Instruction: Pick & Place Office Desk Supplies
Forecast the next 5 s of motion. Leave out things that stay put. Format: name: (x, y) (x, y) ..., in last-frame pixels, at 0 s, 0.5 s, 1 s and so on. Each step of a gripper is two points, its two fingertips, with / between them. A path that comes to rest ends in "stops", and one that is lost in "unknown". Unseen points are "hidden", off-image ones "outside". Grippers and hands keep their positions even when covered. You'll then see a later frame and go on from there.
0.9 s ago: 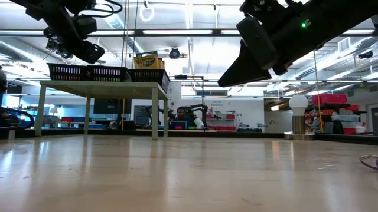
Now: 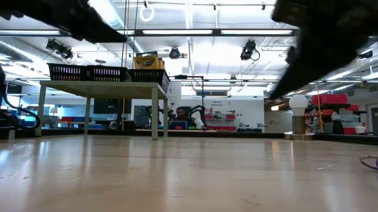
purple coil keychain with metal ring: (376, 163) (374, 161) (366, 153) (239, 98) (213, 92) (202, 85) (145, 48) (125, 46) (119, 55) hidden hidden
robot's left gripper: (127, 42)/(126, 41) (132, 46)/(131, 45) (139, 69)/(138, 69) (162, 80)/(162, 76) (194, 92)/(197, 83) (196, 90)/(196, 89) (141, 50)/(141, 50) (98, 34)/(99, 35) (113, 48)/(113, 49) (117, 67)/(120, 67) (113, 57)/(119, 56)
robot's right gripper: (267, 94)/(266, 95) outside/(368, 130) outside (246, 87)/(246, 87) (217, 83)/(218, 83) (214, 76)/(215, 76) (213, 78)/(219, 80) (216, 80)/(218, 81) (216, 81)/(218, 81) (217, 81)/(218, 82) (214, 86)/(215, 86)

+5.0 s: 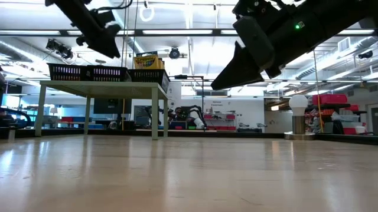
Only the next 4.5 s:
robot's left gripper: (113, 57)/(119, 56) (128, 43)/(128, 43) (114, 33)/(114, 33) (108, 31)/(108, 31) (103, 35)/(103, 35) (108, 49)/(108, 49) (107, 61)/(107, 60) stops
robot's right gripper: (214, 86)/(215, 86) (210, 98)/(210, 98) (207, 70)/(207, 70) (255, 55)/(255, 55) (289, 58)/(289, 58) (288, 66)/(288, 67) stops

